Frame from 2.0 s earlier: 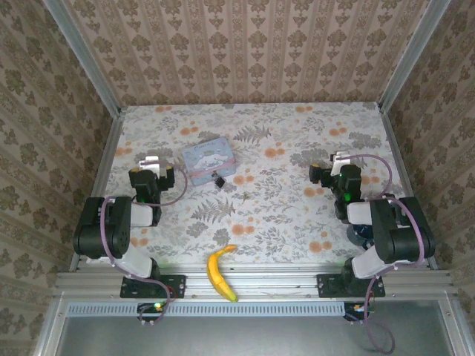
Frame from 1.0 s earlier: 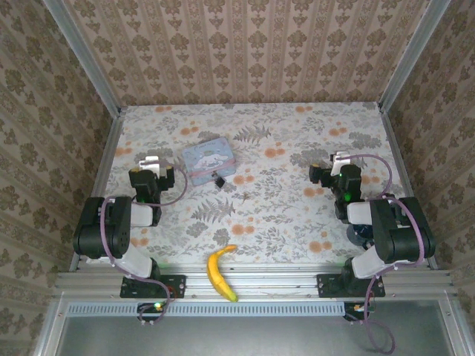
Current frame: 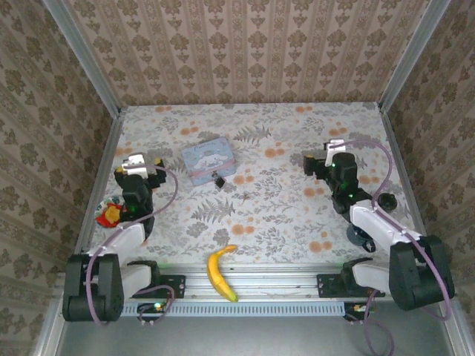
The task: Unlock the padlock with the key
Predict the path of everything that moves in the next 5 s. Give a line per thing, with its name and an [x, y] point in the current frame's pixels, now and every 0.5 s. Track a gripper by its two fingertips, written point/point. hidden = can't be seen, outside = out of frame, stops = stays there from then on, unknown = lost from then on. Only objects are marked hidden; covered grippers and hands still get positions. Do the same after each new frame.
small silver keys on a ring: [244, 197] [244, 197] hidden hidden hidden hidden [256, 182] [253, 175] [251, 178] [249, 181] [248, 181]
robot's left gripper: [127, 165]/[155, 160] [132, 172]/[157, 162] [137, 185]/[159, 173] [138, 186]/[160, 174] [139, 187]/[161, 175] [147, 181]/[169, 171] [182, 164]/[204, 172] [219, 165]/[230, 184] [241, 172]/[243, 187] [246, 174]/[247, 188] [247, 177]/[248, 186]
robot's right gripper: [310, 156]/[337, 154] [273, 180]/[290, 176] [246, 192]/[256, 188] [243, 195]/[249, 192] [248, 195]/[250, 194] [251, 192]/[251, 192] [258, 181]/[258, 181] [258, 176]/[259, 176] [257, 179]/[257, 179] [254, 182]/[254, 182] [252, 184]/[252, 184]

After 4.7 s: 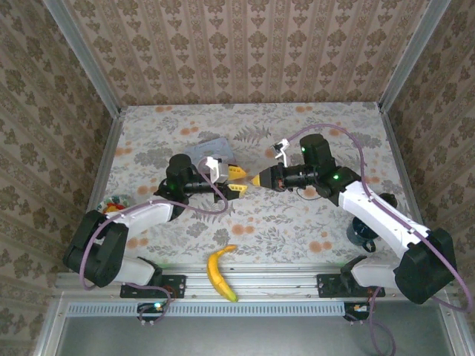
small silver keys on a ring: [249, 182] [248, 181] [245, 181] [239, 186] [237, 196] [236, 196] [234, 195] [238, 188] [242, 179] [247, 169] [247, 166]
robot's left gripper: [247, 175]/[248, 187] [248, 181]/[248, 184] [245, 185]/[245, 186] [235, 188]/[235, 188] [233, 197]/[233, 198] [233, 198]/[233, 199] [233, 199]/[233, 200] [227, 174]/[232, 207] [232, 163]/[241, 190] [229, 156]/[236, 165] [233, 158]/[237, 163]
robot's right gripper: [254, 183]/[254, 183] [252, 184]/[252, 184] [252, 181]/[254, 182] [253, 186]/[259, 180] [241, 195]/[245, 189] [237, 198]/[241, 192] [238, 194]/[238, 194] [248, 186]/[248, 186] [256, 176]/[256, 176] [254, 166]/[254, 166] [250, 164]/[250, 164]

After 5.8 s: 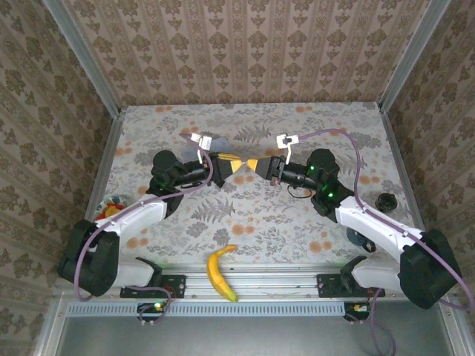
small silver keys on a ring: [244, 163] [245, 163] [244, 168] [242, 186] [240, 193] [239, 192] [238, 191] [238, 191] [238, 191] [243, 190] [252, 188]
robot's left gripper: [240, 160]/[241, 163] [243, 162]/[243, 162] [239, 167]/[240, 167] [237, 189]/[237, 189] [236, 192]/[236, 192] [237, 191]/[237, 191] [237, 190]/[237, 190] [237, 189]/[237, 190] [237, 190]/[237, 191] [219, 158]/[233, 179] [200, 169]/[225, 170]
robot's right gripper: [249, 162]/[249, 162] [249, 162]/[249, 162] [254, 168]/[257, 165] [246, 188]/[248, 181] [242, 192]/[243, 187] [241, 192]/[242, 187] [240, 193]/[241, 188] [240, 194]/[240, 189] [240, 192]/[240, 191] [243, 189]/[243, 188] [261, 185]/[261, 185]

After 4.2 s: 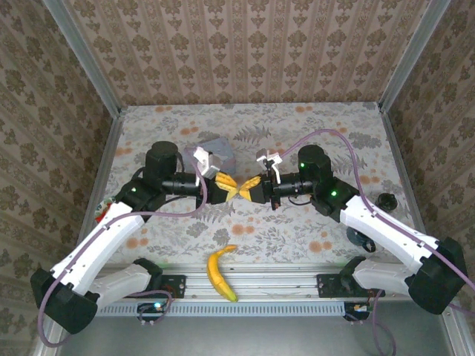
small silver keys on a ring: [238, 191] [247, 189] [255, 187] [262, 185] [262, 185] [262, 185] [262, 185] [262, 185] [262, 185] [263, 186] [265, 196]
light blue tin box: [209, 161] [209, 161] [209, 161] [209, 160] [209, 158] [209, 156] [208, 154] [208, 152] [208, 151] [208, 151] [216, 158]
robot's left gripper: [236, 186]/[236, 191] [206, 156]/[227, 168] [200, 176]/[225, 173] [204, 179]/[227, 175] [201, 178]/[219, 174] [201, 181]/[216, 178] [203, 177]/[217, 175] [205, 175]/[217, 174] [208, 172]/[217, 171] [210, 171]/[217, 171] [222, 180]/[229, 179]
robot's right gripper: [240, 192]/[240, 192] [249, 183]/[249, 183] [263, 188]/[263, 188] [265, 186]/[265, 186] [266, 187]/[266, 187] [265, 186]/[266, 186] [265, 186]/[266, 186] [265, 186]/[266, 186] [265, 186]/[266, 186] [265, 186]/[266, 186] [268, 198]/[268, 198]

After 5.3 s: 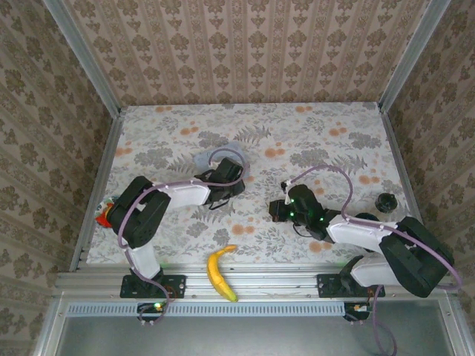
small silver keys on a ring: [267, 203] [259, 205] [258, 201] [256, 198] [254, 195] [253, 192] stops
light blue tin box: [222, 164] [228, 166] [229, 166] [230, 165] [231, 164] stops
robot's left gripper: [233, 187]/[239, 185] [243, 190]/[248, 185] [245, 189]/[250, 184] [246, 188]/[251, 184] [248, 187]/[252, 183] stops
robot's right gripper: [270, 206]/[270, 206] [262, 207]/[262, 207] [260, 202]/[260, 202] [256, 197]/[256, 197] [255, 196]/[256, 196] [255, 193]/[255, 193] [256, 193]/[256, 193] [256, 191]/[257, 191] stops

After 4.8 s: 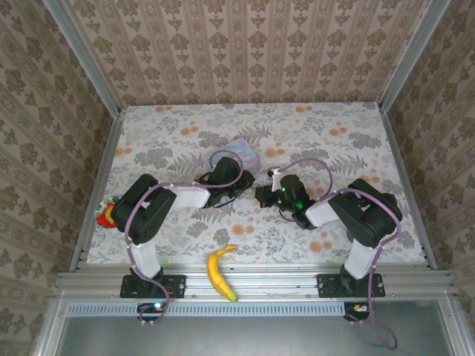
robot's left gripper: [248, 185]/[253, 180] [248, 184]/[253, 180] [249, 184]/[253, 180] [247, 183]/[252, 178] [247, 181]/[251, 177] [248, 181]/[252, 176] [254, 181]/[258, 176] [255, 179]/[259, 174] [251, 175]/[255, 171] [250, 175]/[255, 171] [248, 180]/[256, 171]
robot's right gripper: [256, 188]/[256, 188] [255, 187]/[256, 187] [255, 186]/[255, 185] [252, 183]/[253, 183] [251, 182]/[252, 182] [251, 182]/[254, 181] [258, 180]/[264, 180] [272, 188]/[277, 188] [262, 189]/[267, 188] [261, 192]/[265, 191] [261, 190]/[262, 190]

